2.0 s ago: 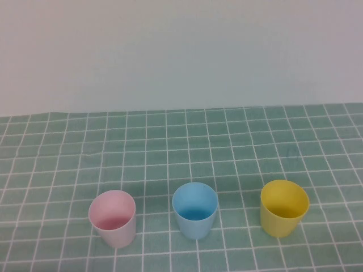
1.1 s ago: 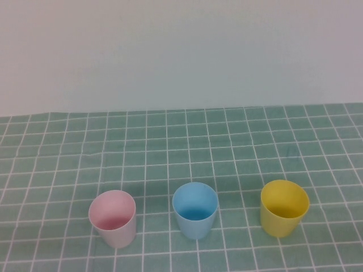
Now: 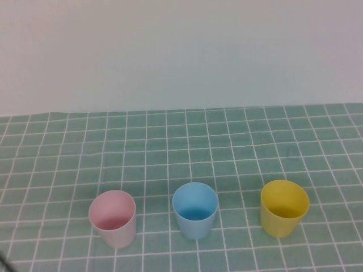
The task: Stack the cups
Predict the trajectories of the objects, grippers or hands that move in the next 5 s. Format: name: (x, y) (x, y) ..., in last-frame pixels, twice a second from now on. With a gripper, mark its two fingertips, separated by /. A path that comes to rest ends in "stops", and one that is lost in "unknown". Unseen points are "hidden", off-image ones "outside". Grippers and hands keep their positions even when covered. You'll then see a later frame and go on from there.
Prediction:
pink cup: (113, 219) (113, 219) (113, 219) (113, 219) (113, 219) (113, 219) (113, 219) (113, 219) (115, 203) (145, 139) (196, 162)
robot's left gripper: outside (8, 183)/(8, 183) (51, 144)/(51, 144) (60, 156)/(60, 156) (61, 161)/(61, 161) (60, 173)/(61, 173) (78, 185)/(100, 188) (87, 204)/(106, 207) (91, 206)/(92, 206) (128, 118)/(129, 118) (177, 142)/(178, 143)

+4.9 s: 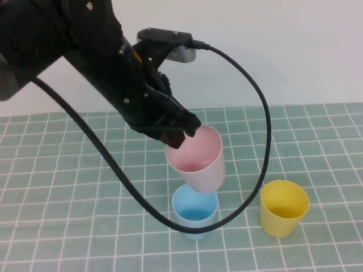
pink cup: (197, 158) (191, 178) (190, 185) (191, 191) (193, 197) (195, 203) stops
yellow cup: (284, 208) (284, 208) (284, 208) (284, 208) (284, 208) (284, 208) (284, 208) (285, 208) (249, 180) (219, 164) (209, 178)
robot's left gripper: (176, 141)/(177, 141) (174, 161)/(175, 161) (168, 171)/(169, 172) (172, 170)/(173, 171) (170, 146)/(178, 149) (144, 124)/(144, 125) (130, 155)/(130, 155) (130, 150)/(131, 150) (101, 142)/(101, 142) (76, 171)/(76, 171) (78, 167)/(78, 167)
robot's right gripper: outside outside outside outside outside outside (293, 187)/(306, 179) (298, 196)/(306, 191) (292, 167)/(293, 166) (219, 154)/(220, 153) (215, 167)/(216, 166)

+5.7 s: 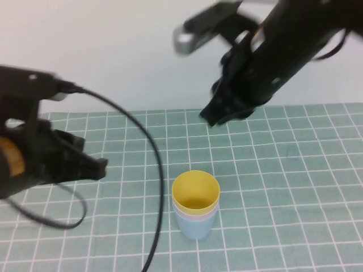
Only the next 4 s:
robot's left gripper: (79, 145)/(79, 145) (36, 142)/(37, 142) (29, 141)/(29, 141) outside outside outside outside outside outside
robot's right gripper: (215, 118)/(219, 115) (282, 137)/(282, 137) (321, 168)/(321, 167) (328, 170)/(328, 170) outside outside outside outside outside

